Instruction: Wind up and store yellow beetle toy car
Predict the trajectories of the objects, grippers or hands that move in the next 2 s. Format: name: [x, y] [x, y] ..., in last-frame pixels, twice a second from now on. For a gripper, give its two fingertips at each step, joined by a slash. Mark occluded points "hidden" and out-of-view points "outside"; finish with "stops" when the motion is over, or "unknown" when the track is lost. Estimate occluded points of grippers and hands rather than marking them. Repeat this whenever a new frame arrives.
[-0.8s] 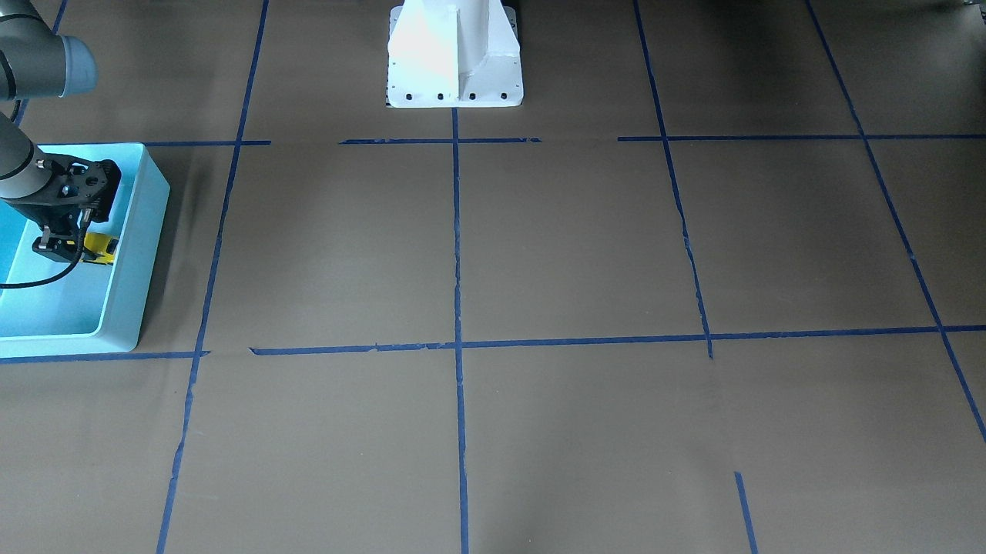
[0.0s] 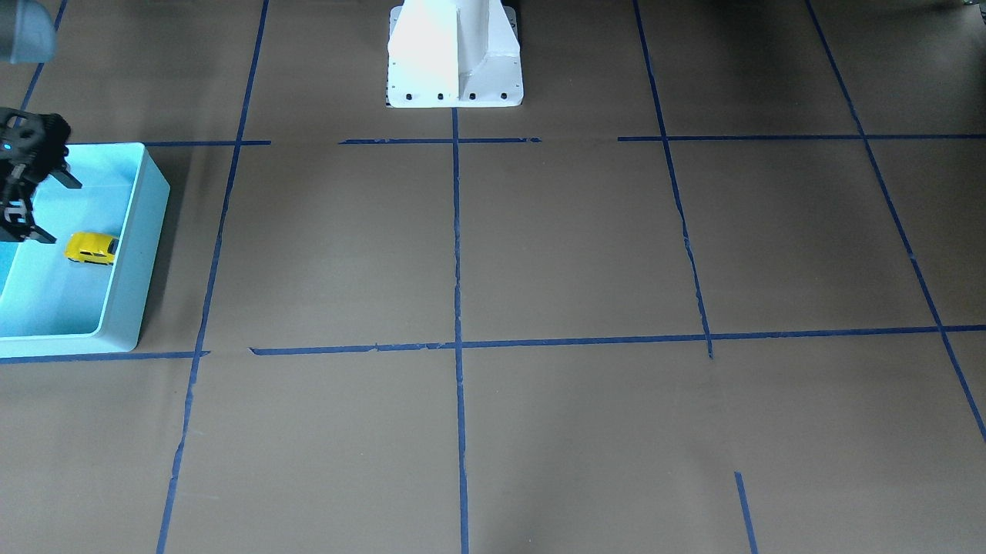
robot's right gripper: [91, 193]/[70, 242] outside outside outside outside

